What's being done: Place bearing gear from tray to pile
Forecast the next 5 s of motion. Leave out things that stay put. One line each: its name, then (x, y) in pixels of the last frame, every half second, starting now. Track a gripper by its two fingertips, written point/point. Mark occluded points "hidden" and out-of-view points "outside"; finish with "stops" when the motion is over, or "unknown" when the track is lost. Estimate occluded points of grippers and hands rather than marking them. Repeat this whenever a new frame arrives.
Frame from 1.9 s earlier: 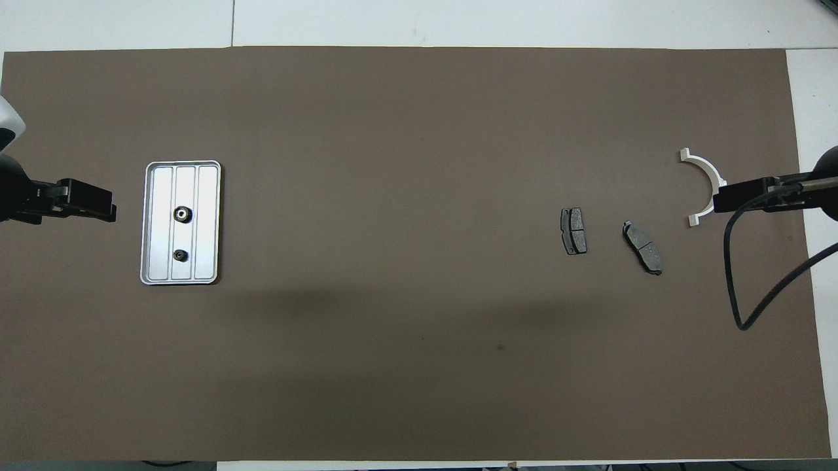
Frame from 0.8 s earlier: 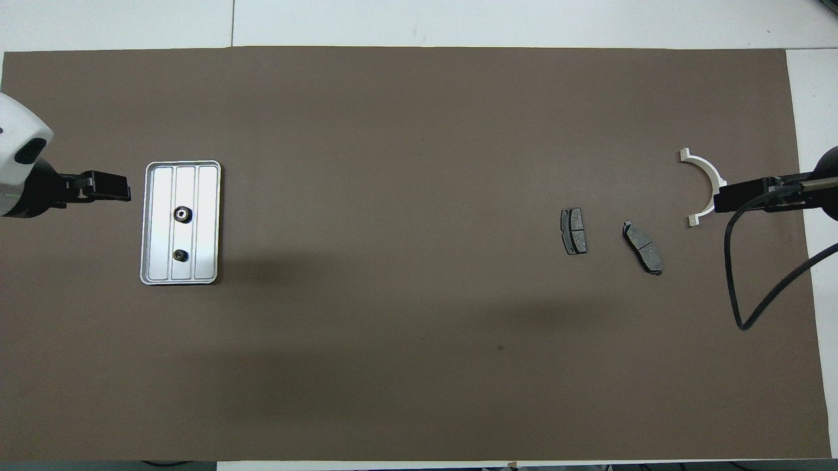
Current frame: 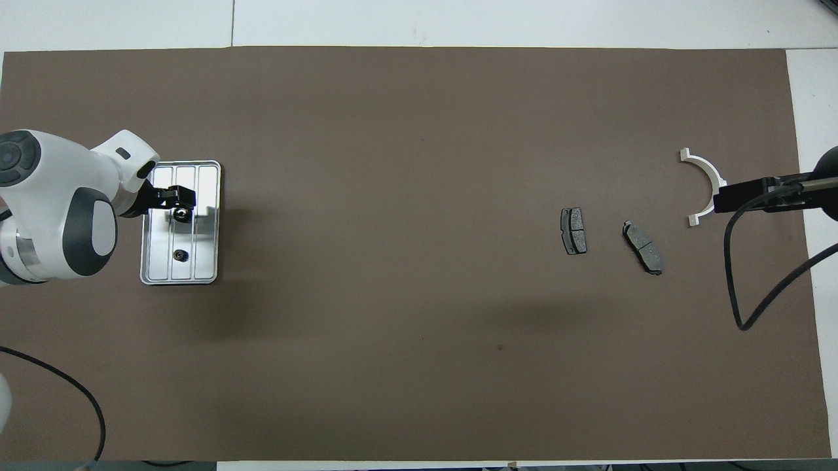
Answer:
larger black bearing gear: (182, 213) (182, 213) (182, 213) (182, 213) (183, 212) (205, 206) (329, 197) hidden hidden (376, 226) (376, 226)
robot's left gripper: (187, 202)/(144, 207) (186, 204)/(153, 209) (190, 204)/(157, 210) (189, 205)/(160, 211) (188, 209)/(165, 213) (200, 197)/(183, 201) (335, 184)/(319, 192) (381, 213)/(366, 221) (380, 217)/(363, 226) (306, 196)/(258, 212) (206, 215)/(157, 219)
robot's right gripper: (794, 198)/(720, 203) (793, 198)/(719, 203) (793, 198)/(718, 204) (787, 199)/(711, 207) (774, 200)/(699, 210) (774, 200)/(699, 210) (774, 200)/(698, 210) (774, 200)/(699, 210) (774, 201)/(698, 210) (755, 207)/(680, 211) (591, 226)/(525, 210)

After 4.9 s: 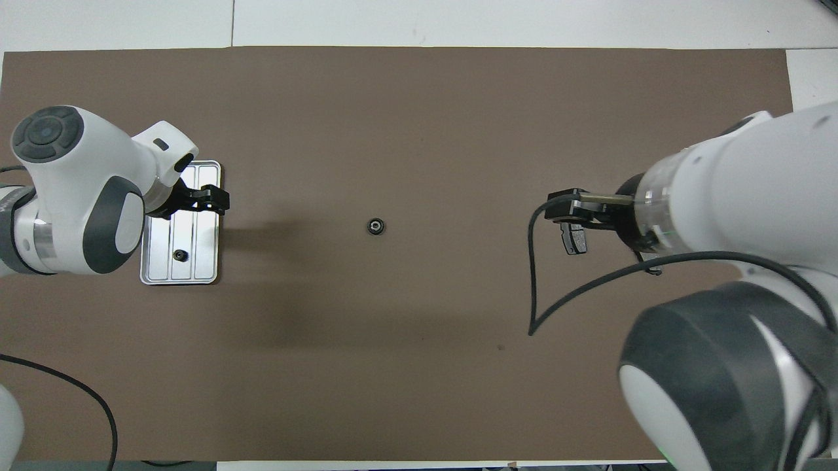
smaller black bearing gear: (181, 255) (181, 255) (181, 255) (181, 255) (181, 255) (181, 255) (181, 255) (181, 255) (181, 255) (184, 251) (213, 218)
robot's left gripper: (217, 208)/(168, 213) (207, 233)/(160, 237) (199, 235)/(153, 241) (189, 243)/(153, 247) (187, 251)/(162, 254) (189, 252)/(165, 255) (189, 250)/(165, 254) (190, 251)/(166, 255) (188, 252)/(169, 255) (185, 252)/(174, 254) (227, 214)/(215, 217)
robot's right gripper: (628, 226)/(558, 214) (487, 231)/(434, 209) (429, 222)/(382, 204) (405, 226)/(362, 210) (399, 235)/(357, 220) (402, 237)/(361, 222) (395, 239)/(359, 225) (379, 232)/(364, 227) (378, 232)/(365, 227) (408, 209)/(393, 205) (535, 132)/(517, 134)

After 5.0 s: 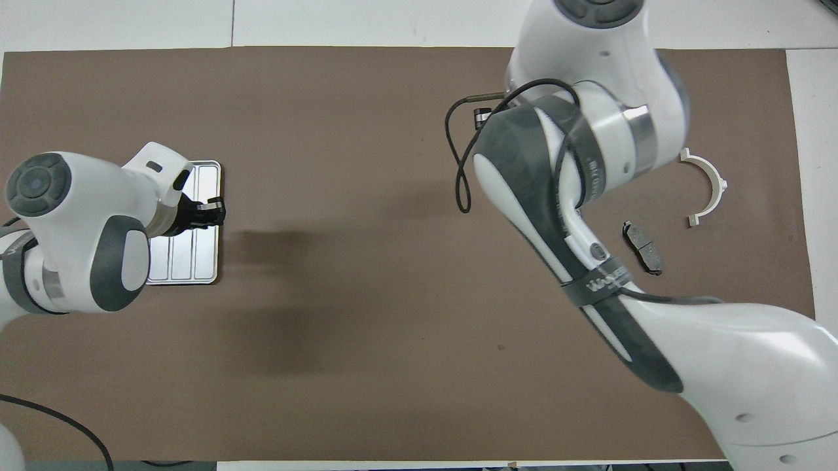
smaller black bearing gear: (213, 218) hidden hidden hidden hidden (392, 226) (392, 226) hidden hidden hidden hidden
robot's left gripper: (217, 217)/(205, 221) (368, 215)/(356, 220) (382, 210)/(372, 215) (395, 222)/(384, 227) (349, 183)/(306, 206) (186, 193)/(124, 214) (127, 219)/(62, 238) (125, 211)/(62, 228) (129, 210)/(66, 226) stops
robot's right gripper: (525, 137)/(506, 138) (615, 115)/(599, 119) (620, 131)/(606, 135) (625, 130)/(611, 134) (626, 130)/(604, 137) (609, 145)/(562, 154) (490, 200)/(439, 190) (413, 242)/(367, 227) (419, 235)/(377, 219) (418, 235)/(377, 219) (410, 230)/(382, 220)

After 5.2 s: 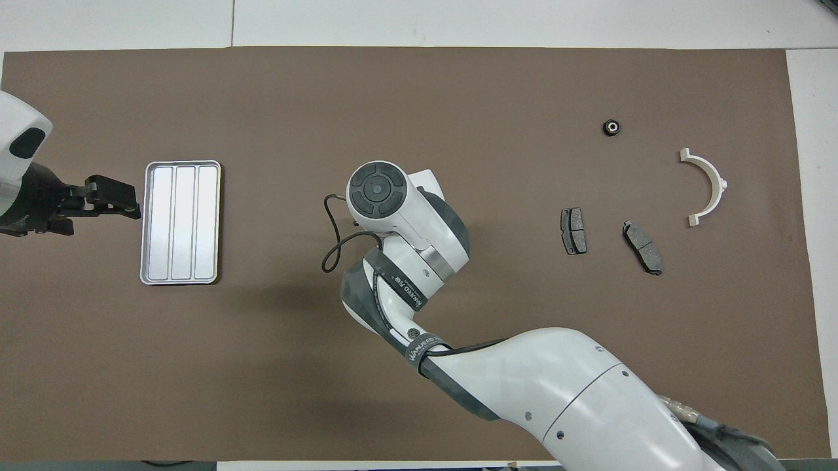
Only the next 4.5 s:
robot's left gripper: (131, 210)/(68, 226) (122, 212)/(56, 228) (116, 212)/(49, 229) (116, 215)/(48, 232) (109, 218)/(40, 235) stops
robot's right gripper: (402, 226)/(388, 221) (414, 218)/(404, 214) (531, 144)/(518, 144) (577, 139)/(566, 140) (576, 144)/(565, 145) (591, 137)/(554, 142) (607, 127)/(561, 133) (680, 130)/(621, 135) (772, 164)/(697, 177) (806, 221)/(724, 225)

